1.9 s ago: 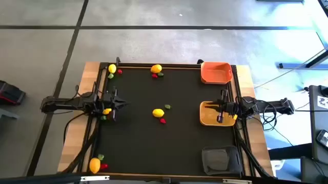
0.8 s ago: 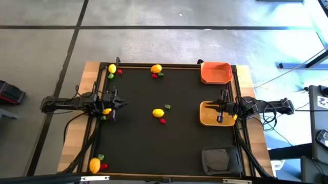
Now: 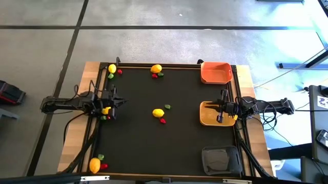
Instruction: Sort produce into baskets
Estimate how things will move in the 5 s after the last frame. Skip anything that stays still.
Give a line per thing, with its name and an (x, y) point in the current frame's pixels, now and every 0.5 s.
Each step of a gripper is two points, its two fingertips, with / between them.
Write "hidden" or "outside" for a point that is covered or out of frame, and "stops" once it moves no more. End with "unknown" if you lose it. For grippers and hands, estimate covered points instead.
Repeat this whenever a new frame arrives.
left gripper: (128, 100)/(128, 101) (126, 94)/(126, 95) (125, 89)/(125, 91) (125, 87)/(125, 89) (126, 88)/(126, 89) (128, 88)/(128, 90) (130, 88)/(130, 91) (131, 89)/(132, 92) stops
right gripper: (206, 103)/(204, 107) (208, 98)/(207, 101) (209, 93)/(208, 96) (210, 89)/(209, 92) (206, 88)/(205, 92) (193, 89)/(192, 96) (181, 89)/(179, 99) (172, 93)/(171, 103) (171, 99)/(170, 108) (168, 104)/(168, 109) (170, 101)/(169, 105)

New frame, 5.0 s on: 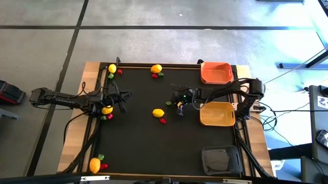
small green vegetable: (169, 103) (183, 85) (199, 71) (209, 65) hidden (209, 74) hidden hidden hidden hidden hidden
right gripper: (170, 101)/(169, 105) (184, 83)/(183, 87) (200, 69)/(198, 73) (210, 64)/(208, 67) (211, 66)/(208, 70) (205, 61)/(202, 67) (184, 68)/(182, 73) (171, 74)/(169, 81) (168, 75)/(165, 82) (163, 71)/(161, 78) (162, 71)/(160, 77)

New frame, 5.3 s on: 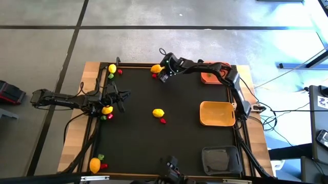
left gripper: (131, 90)/(132, 93) (130, 89)/(131, 93) (131, 85)/(132, 90) (136, 80)/(137, 87) (144, 77)/(145, 85) (154, 77)/(154, 84) (154, 77)/(155, 83) (155, 76)/(156, 82) (155, 75)/(156, 81) stops
right gripper: (161, 71)/(159, 77) (165, 70)/(163, 76) (165, 81)/(163, 88) (166, 85)/(163, 93) (167, 84)/(165, 93) (172, 87)/(169, 96) stops

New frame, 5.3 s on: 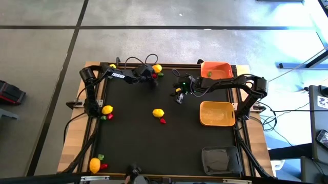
red strawberry: (154, 76) (156, 75) (158, 75) (160, 79) (163, 90) (166, 93) (167, 94) (171, 95) (176, 97) hidden hidden
left gripper: (154, 74)/(155, 78) (156, 73)/(157, 77) (158, 73)/(159, 77) (160, 77)/(160, 81) (162, 88)/(162, 92) (166, 91)/(165, 95) (166, 92)/(166, 95) (165, 93)/(165, 98) (165, 94)/(165, 100) stops
right gripper: (172, 87)/(170, 95) (173, 87)/(171, 96) (174, 87)/(172, 96) (173, 87)/(171, 96) (174, 88)/(172, 97) (169, 89)/(168, 98) (168, 92)/(167, 97) (172, 93)/(172, 98) (179, 96)/(179, 100) (190, 101)/(190, 105) (201, 106)/(201, 110)

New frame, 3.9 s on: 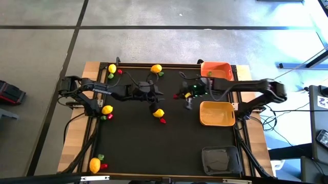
red strawberry: (176, 97) hidden hidden hidden hidden (207, 111) stops
yellow lemon: (158, 113) (158, 113) (158, 113) (158, 113) (158, 113) (158, 113) (158, 113) (161, 113) (167, 107) (172, 105) (173, 104)
left gripper: (165, 94)/(165, 100) (165, 94)/(165, 100) (165, 95)/(165, 100) (165, 95)/(165, 101) (164, 95)/(165, 101) (163, 101)/(162, 108) (159, 106)/(157, 117) (162, 108)/(160, 118) (168, 103)/(165, 112) (172, 101)/(170, 109) (171, 100)/(169, 110)
right gripper: (176, 95)/(176, 99) (188, 100)/(188, 104) (199, 105)/(199, 109) (205, 108)/(205, 112) (201, 105)/(200, 111) (193, 104)/(192, 112) (187, 105)/(187, 114) (186, 105)/(185, 114) (178, 101)/(177, 113) (174, 99)/(172, 111) (173, 100)/(172, 109)

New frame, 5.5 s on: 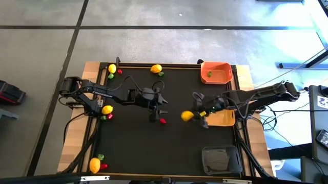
yellow lemon: (187, 116) (204, 137) (218, 151) (224, 155) hidden hidden (233, 157) stops
left gripper: (168, 102)/(168, 112) (168, 102)/(168, 112) (169, 102)/(169, 112) (169, 102)/(169, 112) (169, 102)/(169, 112) (169, 102)/(169, 112) (167, 104)/(167, 113) (162, 106)/(162, 115) (161, 109)/(160, 118) (162, 113)/(160, 120) (163, 117)/(160, 123)
right gripper: (186, 111)/(188, 121) (201, 134)/(206, 140) (214, 149)/(221, 154) (220, 153)/(228, 158) (221, 153)/(231, 161) (218, 149)/(230, 157) (212, 141)/(224, 150) (199, 120)/(203, 131) (191, 108)/(190, 119) (187, 107)/(186, 117) (183, 105)/(182, 115)

